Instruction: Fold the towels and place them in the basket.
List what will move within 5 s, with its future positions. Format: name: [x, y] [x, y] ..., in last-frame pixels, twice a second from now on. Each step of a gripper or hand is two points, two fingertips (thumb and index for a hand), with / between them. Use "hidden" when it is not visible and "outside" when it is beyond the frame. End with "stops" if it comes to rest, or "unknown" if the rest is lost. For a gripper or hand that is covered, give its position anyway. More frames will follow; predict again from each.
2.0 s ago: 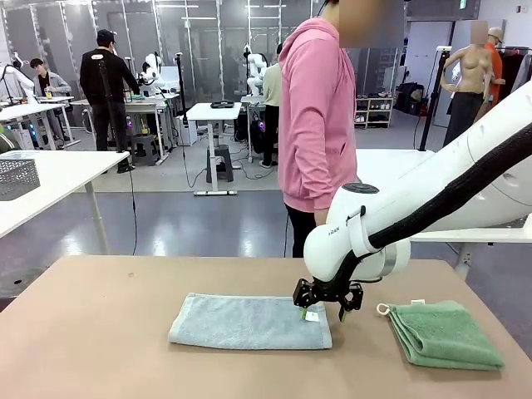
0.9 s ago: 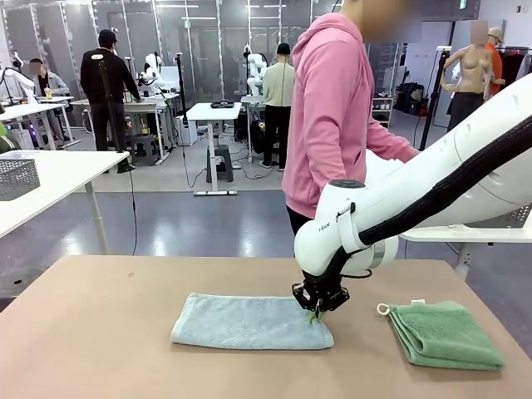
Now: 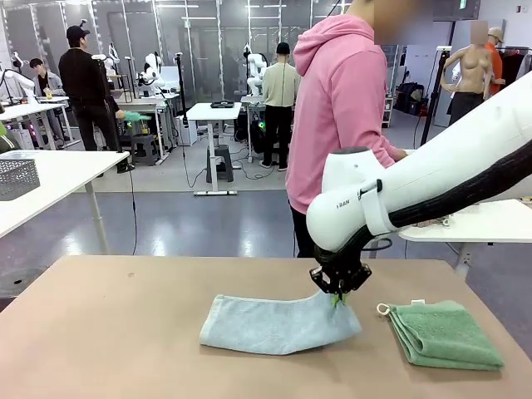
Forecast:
light blue towel: [281, 324] [268, 322] [249, 324] [247, 324] stops
hand on the left: [434, 216]/[432, 224] [426, 209]/[419, 219] [412, 192]/[410, 199] outside outside outside outside outside outside outside outside
robot's right gripper: [340, 303]/[336, 304] [300, 282]/[296, 282] [249, 293]/[245, 293] [238, 300]/[223, 299] [237, 299]/[216, 296] [246, 296]/[211, 290] [245, 296]/[210, 291] [245, 296]/[210, 291] [246, 294]/[211, 288] [296, 293]/[261, 281] [309, 311]/[280, 291]

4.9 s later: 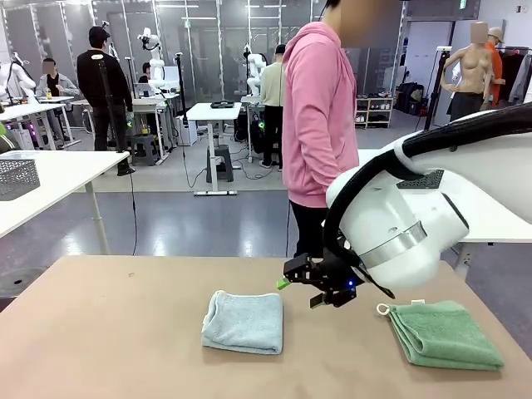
light blue towel: [244, 323] [244, 323] [244, 323] [244, 323] [239, 323] [233, 322] [229, 322] [234, 322] [268, 324] [346, 305] [376, 307]
hand on the left: outside outside [337, 215]/[332, 224] [266, 223]/[261, 228] [246, 225]/[241, 230] [238, 226]/[235, 231] [244, 230]/[240, 235] [253, 234]/[249, 239] [240, 235]/[238, 243] [239, 239]/[236, 246] [238, 240]/[235, 247]
hand on the right: outside outside outside [318, 209]/[323, 217] outside outside outside [360, 238]/[364, 245] outside [329, 237]/[331, 244] [327, 237]/[329, 244]
robot's right gripper: [309, 307]/[280, 287] [297, 325]/[270, 302] [287, 326]/[262, 303] [281, 327]/[256, 304] [271, 325]/[253, 308] [259, 321]/[254, 316] [252, 316]/[251, 315] [253, 317]/[252, 316] [284, 310]/[282, 309] [355, 278]/[353, 278] [402, 263]/[400, 263]

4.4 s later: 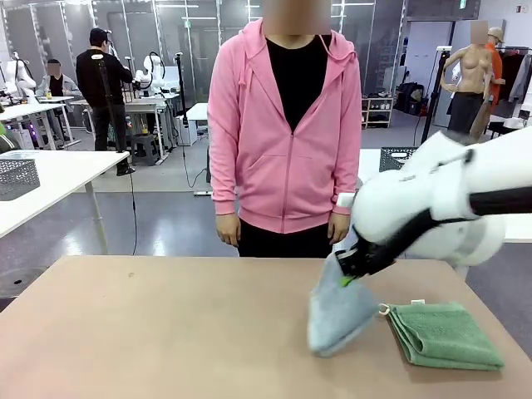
light blue towel: [340, 305] [370, 307] [400, 308] [430, 310] [446, 329] [451, 335] [454, 337] stops
hand on the left: [239, 239]/[236, 246] [238, 239]/[235, 247] [237, 240]/[234, 247] [236, 241]/[233, 248] [240, 240]/[237, 247] [242, 238]/[239, 245] [253, 236]/[250, 245] [264, 235]/[261, 243] [264, 231]/[261, 239] [263, 236]/[260, 244] [255, 245]/[251, 253]
hand on the right: [329, 237]/[331, 244] [328, 237]/[329, 244] [326, 237]/[328, 244] [324, 237]/[326, 244] [326, 237]/[328, 244] [328, 239]/[330, 245] [339, 239]/[341, 245] [352, 239]/[354, 246] [356, 240]/[357, 247] [357, 241]/[358, 248] [362, 246]/[365, 253]
robot's right gripper: [342, 285]/[340, 285] [395, 263]/[393, 264] [419, 265]/[417, 265] [435, 279]/[433, 279] [469, 305]/[459, 307] [480, 298]/[445, 309] [480, 292]/[442, 306] [483, 293]/[444, 306] [482, 293]/[445, 306] [489, 270]/[449, 283] outside

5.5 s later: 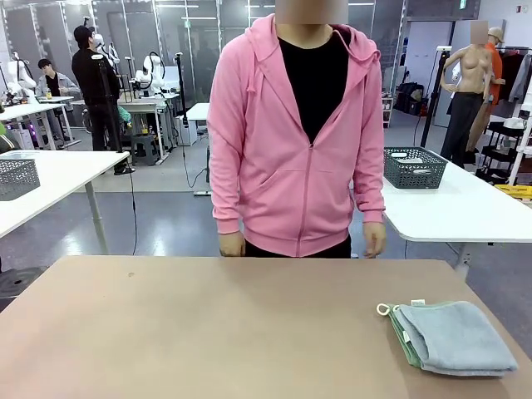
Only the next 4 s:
light blue towel: [455, 338] [455, 338] [448, 336] [437, 255] [426, 174] [421, 159] [417, 161] stops
green towel: [443, 335] [443, 335] [436, 335] [428, 259] [420, 184] [417, 169] stops
hand on the left: [244, 255]/[239, 263] [229, 255]/[224, 263] [214, 247]/[211, 255] [260, 249]/[255, 256] [305, 251]/[299, 257] [326, 245]/[318, 250] [340, 237]/[331, 242] [352, 230]/[342, 237] [355, 229]/[345, 239]
hand on the right: [367, 253]/[372, 258] [449, 266]/[457, 273] [441, 314]/[460, 313] [429, 238]/[439, 240] [417, 162]/[417, 167] [409, 144]/[410, 150] [403, 141]/[405, 147] [397, 138]/[402, 144] outside

